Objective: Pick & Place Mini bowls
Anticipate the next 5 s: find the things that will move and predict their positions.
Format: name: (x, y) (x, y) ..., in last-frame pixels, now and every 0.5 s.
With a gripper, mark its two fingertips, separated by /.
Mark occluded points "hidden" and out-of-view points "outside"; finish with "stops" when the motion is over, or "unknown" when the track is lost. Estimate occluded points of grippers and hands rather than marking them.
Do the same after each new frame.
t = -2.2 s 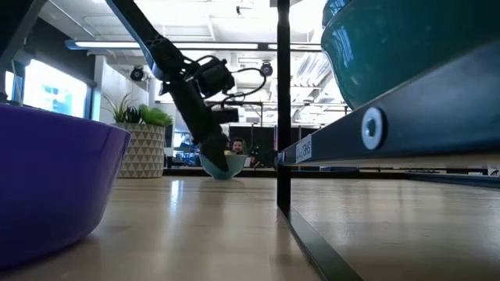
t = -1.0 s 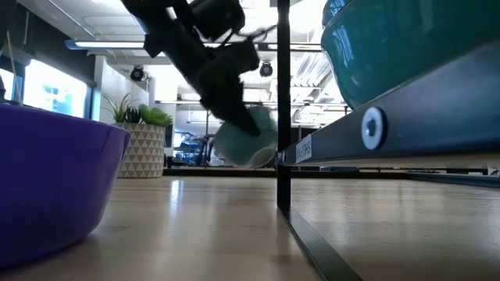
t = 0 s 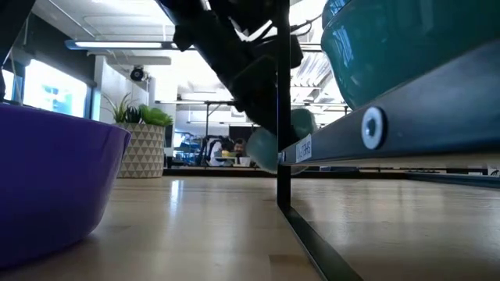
small teal bowl: (282, 142) (290, 155) (302, 162) (297, 168) (297, 168) (297, 168) (303, 155) (319, 122) (336, 89) (345, 69) hidden
robot's left gripper: (294, 146)/(294, 146) (300, 163)/(301, 163) (284, 152)/(285, 153) (276, 127)/(275, 126) (256, 102)/(256, 102) (216, 96)/(216, 96) (208, 102)/(208, 101) (206, 110)/(206, 110) stops
robot's right gripper: (335, 76)/(335, 76) (335, 77)/(335, 77) (335, 79)/(335, 79) (335, 79)/(335, 79) (328, 94)/(328, 95) (317, 127)/(319, 132) (304, 156)/(309, 165) (301, 183)/(302, 188) (313, 161)/(313, 162) (367, 83)/(368, 84) (414, 58)/(414, 61)

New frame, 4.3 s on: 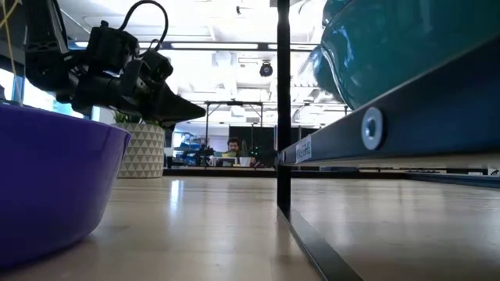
robot's right gripper: (349, 112)/(349, 114) (406, 70)/(406, 72) (398, 63)/(398, 66) (397, 75)/(396, 79) (398, 81)/(396, 86) (398, 80)/(397, 83) (400, 68)/(398, 75) (406, 95)/(404, 101) (399, 77)/(392, 98) (393, 63)/(387, 80) (391, 62)/(386, 76)

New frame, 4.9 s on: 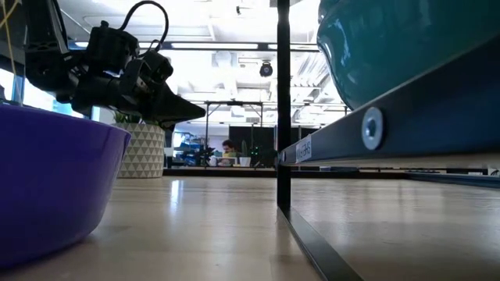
purple bowl: (45, 181) (45, 181) (45, 181) (45, 181) (45, 181) (47, 171) (55, 121) (171, 121) (264, 122) (309, 136) (304, 170)
robot's left gripper: (205, 113)/(205, 113) (203, 117)/(203, 117) (203, 133)/(203, 132) (172, 155)/(172, 155) (71, 107)/(69, 102) (28, 173)/(18, 151) (26, 175)/(25, 174) (163, 145)/(163, 145) (258, 125)/(258, 125) (293, 146)/(293, 146) (287, 168)/(289, 167)
robot's right gripper: (390, 70)/(388, 76) (384, 30)/(372, 46) (311, 83)/(311, 84) (327, 81)/(327, 81) (327, 76)/(327, 76) (327, 72)/(327, 72) (328, 72)/(327, 72) (328, 62)/(328, 62) (326, 61)/(326, 61) (327, 66)/(327, 66) (327, 75)/(327, 75)

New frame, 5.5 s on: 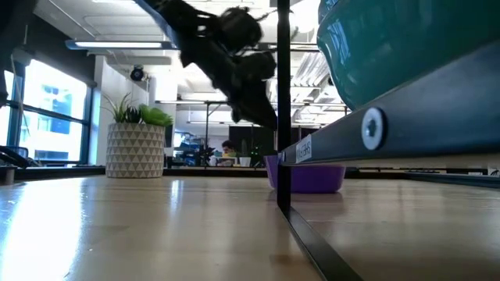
robot's left gripper: (279, 131)/(281, 129) (252, 106)/(252, 106) (235, 113)/(235, 113) (234, 119)/(234, 119) stops
robot's right gripper: (328, 96)/(328, 96) (320, 112)/(320, 112) (310, 136)/(315, 144) (302, 169)/(306, 173) (301, 184)/(303, 187) (325, 165)/(325, 165) (451, 94)/(451, 94) outside outside outside outside

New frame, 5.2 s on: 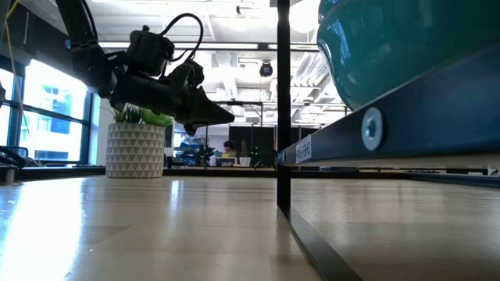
robot's left gripper: (234, 119)/(234, 119) (234, 118)/(234, 118) (234, 117)/(234, 117) (221, 102)/(221, 102) (205, 92)/(205, 92) (189, 92)/(189, 92) (180, 89)/(180, 89) (167, 91)/(167, 91) (157, 89)/(157, 89) (148, 83)/(148, 83) (139, 89)/(139, 89)
robot's right gripper: outside outside (451, 41)/(451, 41) (356, 18)/(356, 18) (332, 61)/(332, 61) (354, 73)/(354, 73) (366, 80)/(366, 80) (372, 80)/(372, 80) (380, 83)/(380, 83) (381, 95)/(381, 95) (380, 101)/(380, 101)

